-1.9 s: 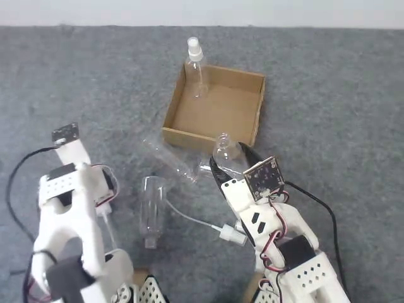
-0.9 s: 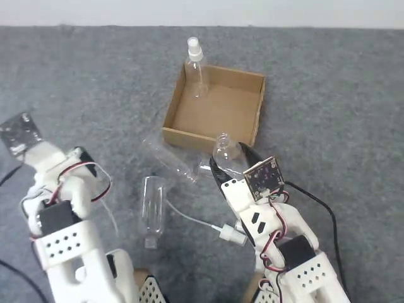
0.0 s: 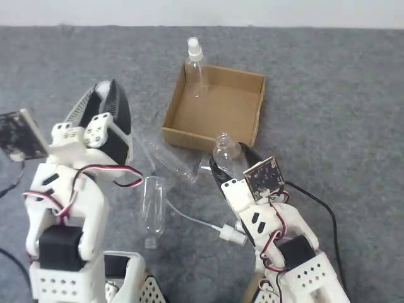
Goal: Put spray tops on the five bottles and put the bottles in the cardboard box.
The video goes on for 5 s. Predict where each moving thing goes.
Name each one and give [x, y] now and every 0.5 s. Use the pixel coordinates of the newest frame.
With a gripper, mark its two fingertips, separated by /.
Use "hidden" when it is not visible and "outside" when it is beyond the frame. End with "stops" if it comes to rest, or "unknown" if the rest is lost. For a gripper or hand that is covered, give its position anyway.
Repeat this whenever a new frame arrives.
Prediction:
white spray top with tube: [117, 109] [146, 101] [140, 113] [137, 122] [132, 123] [123, 121] [134, 124] [150, 128] [169, 135] [182, 140] [186, 143]
clear plastic bottle: [230, 160] [230, 160] [220, 164] [210, 169] [204, 172] [203, 173] [203, 173] [204, 172] [205, 171] [207, 170] [209, 171]
left gripper: [97, 84]/[114, 80] [124, 72]/[144, 71] [113, 89]/[133, 86] [108, 101]/[127, 98] [103, 102]/[123, 100] [90, 102]/[109, 98] [105, 103]/[122, 99] [126, 107]/[142, 104] [148, 113]/[165, 113] [163, 118]/[181, 119] [167, 119]/[186, 121]
right gripper: [211, 157]/[239, 142] [211, 157]/[239, 142] [199, 163]/[225, 145] [187, 168]/[212, 147] [180, 173]/[205, 151] [179, 174]/[203, 151] [179, 174]/[203, 151] [180, 173]/[203, 151] [181, 171]/[205, 148] [183, 170]/[207, 147] [185, 170]/[209, 147]

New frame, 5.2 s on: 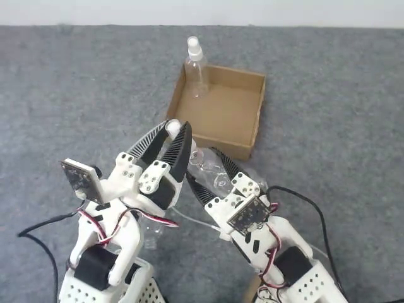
white spray top with tube: [187, 143] [189, 149] [192, 155] [199, 159] [199, 158] [195, 156] stops
left gripper: [168, 120]/[188, 122] [169, 123]/[190, 125] [172, 129]/[194, 131] [186, 139]/[207, 146] [174, 139]/[206, 150] [150, 136]/[196, 148] [128, 131]/[175, 134] [143, 128]/[187, 134] [148, 128]/[188, 135] [129, 124]/[170, 126] [122, 123]/[160, 122]

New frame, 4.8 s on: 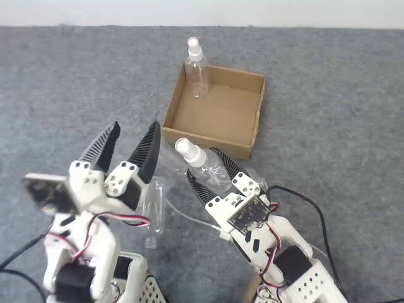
white spray top with tube: [195, 156] [195, 156] [195, 156] [205, 162] [208, 165] [209, 169] [210, 171] [213, 170] [226, 160] [240, 149] [222, 120]
clear plastic bottle: [211, 171] [211, 171] [211, 171] [215, 172] [213, 170] [210, 168] [208, 167] [211, 167] [222, 152] [232, 137] [223, 121]
left gripper: [117, 121]/[157, 121] [131, 126]/[165, 125] [150, 131]/[182, 138] [163, 139]/[197, 149] [149, 138]/[183, 145] [129, 134]/[163, 136] [113, 139]/[147, 137] [107, 153]/[139, 147] stops
right gripper: [187, 169]/[210, 148] [187, 169]/[210, 148] [187, 169]/[210, 148] [189, 169]/[212, 147] [189, 169]/[211, 148] [189, 169]/[210, 149] [189, 169]/[210, 150] [191, 168]/[212, 149] [201, 153]/[226, 134] [211, 137]/[240, 119] [199, 117]/[225, 98]

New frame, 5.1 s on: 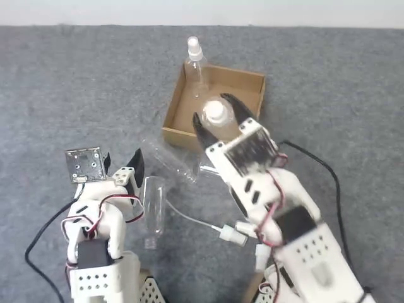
white spray top with tube: [217, 114] [197, 93] [186, 74] [190, 64] [191, 68] [189, 69] stops
clear plastic bottle: [220, 118] [204, 108] [193, 93] [195, 86] [195, 90] [193, 91] [192, 92] stops
right gripper: [195, 112]/[221, 94] [181, 100]/[205, 83] [172, 87]/[198, 73] [177, 76]/[203, 66] [180, 78]/[206, 69] [177, 81]/[204, 72] [175, 83]/[203, 73] [174, 85]/[202, 75] [175, 89]/[203, 79] [177, 95]/[205, 84] [181, 98]/[209, 88]

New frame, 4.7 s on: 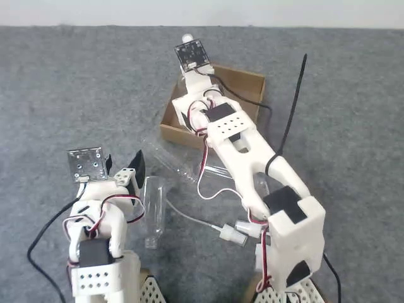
white spray top with tube: [186, 69] [187, 70] [187, 70] [186, 67] [178, 67] [182, 69] stops
left gripper: [110, 154]/[141, 150] [110, 154]/[141, 150] [110, 154]/[141, 150] [110, 154]/[141, 150] [110, 154]/[141, 150] [110, 154]/[141, 150] [110, 151]/[140, 147] [109, 150]/[140, 146] [105, 150]/[136, 145] [98, 150]/[129, 144] [93, 151]/[123, 143]
right gripper: [177, 97]/[206, 86] [184, 100]/[212, 90] [190, 101]/[217, 92] [192, 100]/[218, 92] [187, 105]/[213, 95] [190, 105]/[215, 94] [197, 112]/[222, 99] [209, 131]/[232, 118] [210, 152]/[232, 137] [203, 171]/[224, 154] [198, 184]/[217, 166]

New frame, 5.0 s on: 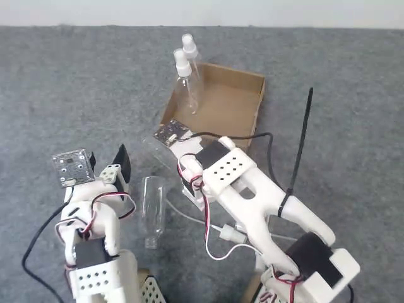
clear plastic bottle: hidden hidden hidden [214, 176] [219, 170] [257, 158] [284, 155] [298, 160] [302, 168] [306, 172] [311, 176]
right gripper: [198, 184]/[217, 166] [200, 183]/[218, 163] [202, 182]/[219, 161] [201, 177]/[219, 161] [206, 166]/[225, 156] [247, 146]/[270, 148] [281, 140]/[300, 152] [300, 144]/[314, 163] [308, 153]/[317, 174] [313, 159]/[319, 181] [316, 163]/[320, 186]

